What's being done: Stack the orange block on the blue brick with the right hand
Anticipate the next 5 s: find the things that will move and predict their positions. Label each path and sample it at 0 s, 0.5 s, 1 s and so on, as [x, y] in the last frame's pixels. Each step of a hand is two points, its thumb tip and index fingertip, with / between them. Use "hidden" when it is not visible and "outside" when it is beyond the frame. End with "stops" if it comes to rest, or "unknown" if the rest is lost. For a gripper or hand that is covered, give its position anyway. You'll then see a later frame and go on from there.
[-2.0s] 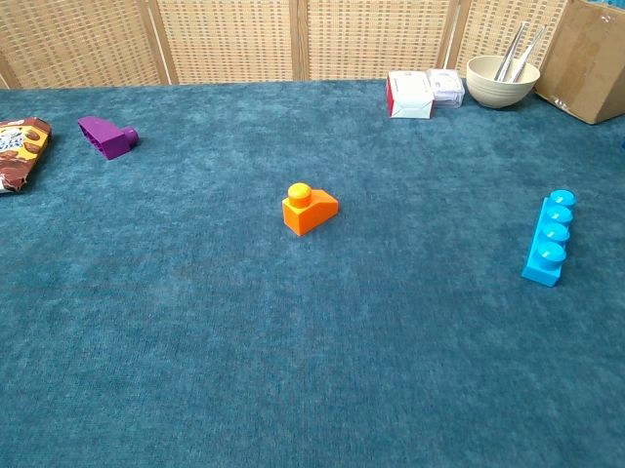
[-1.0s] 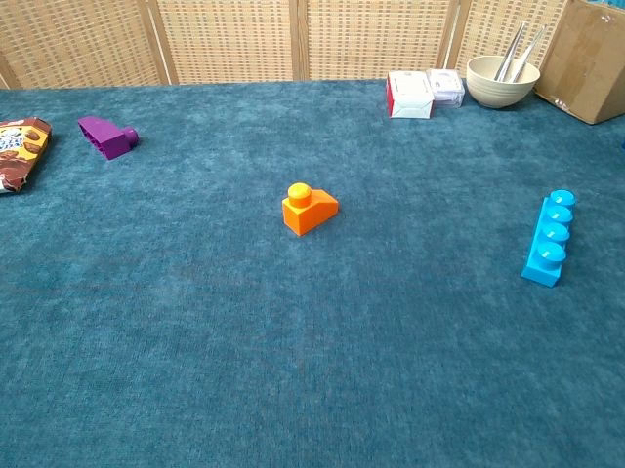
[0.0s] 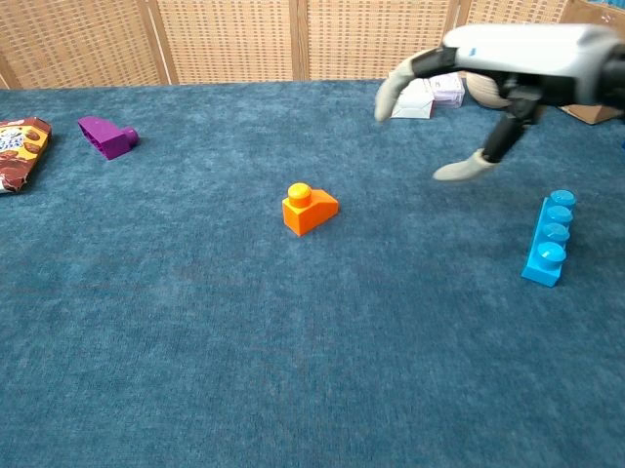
orange block: [309, 210] [309, 210] [309, 210] [309, 210] [308, 210] [308, 210] [324, 198] [362, 173] [426, 162] [489, 175] [534, 193]
right robot hand: [436, 175]/[380, 119] [368, 190]/[319, 142] [334, 205]/[292, 163] [326, 220]/[285, 184] [316, 228]/[284, 202] [309, 230]/[287, 209] [325, 219]/[304, 197] [363, 195]/[340, 172] [429, 186]/[403, 161] [495, 200]/[467, 172] [542, 218]/[511, 191]

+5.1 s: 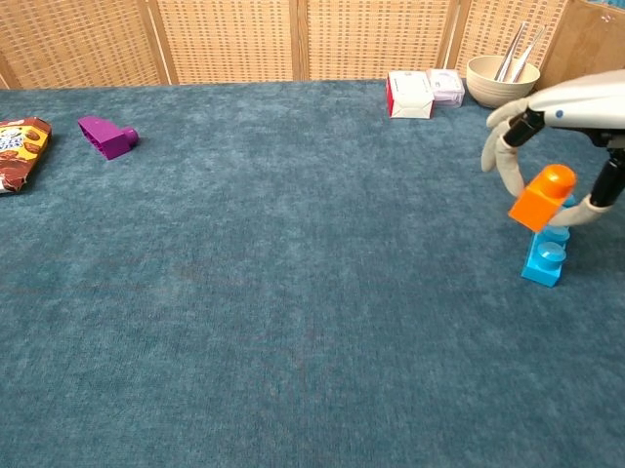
orange block: [542, 197] [560, 212] [566, 220] [576, 222] [579, 228] [574, 233] [569, 232] [566, 233] stops
right robot hand: [551, 221]/[520, 195] [568, 236]/[538, 210] [576, 244]/[543, 216] [586, 245]/[554, 218] [588, 251]/[557, 224] [583, 257]/[551, 230] [578, 256]/[546, 229] [576, 257]/[544, 230] [580, 258]/[545, 231] [581, 256]/[539, 228] [558, 238]/[514, 200]

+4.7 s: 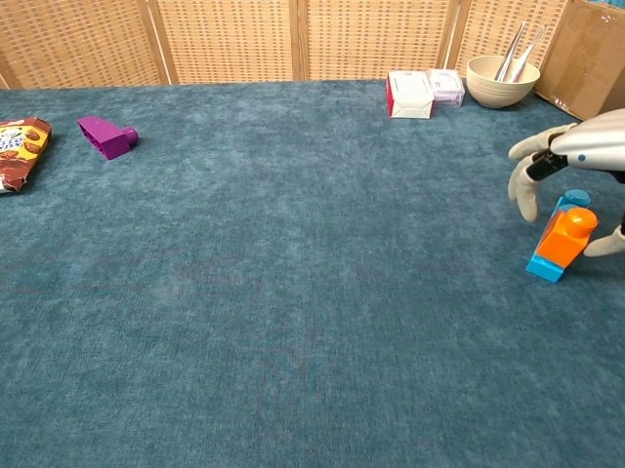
right robot hand: [585, 253]/[530, 220] [540, 229]/[504, 187] [512, 202]/[463, 145] [474, 223]/[426, 162] [466, 238]/[421, 177] [464, 243]/[422, 181] [461, 257]/[421, 189] [462, 270]/[423, 195] [466, 276]/[428, 201] [465, 276]/[428, 202] [477, 246]/[442, 169]

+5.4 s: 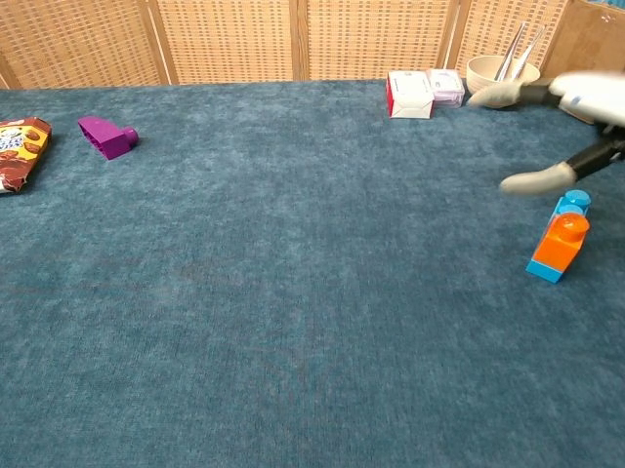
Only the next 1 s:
robot's right hand: [504, 141] outside outside

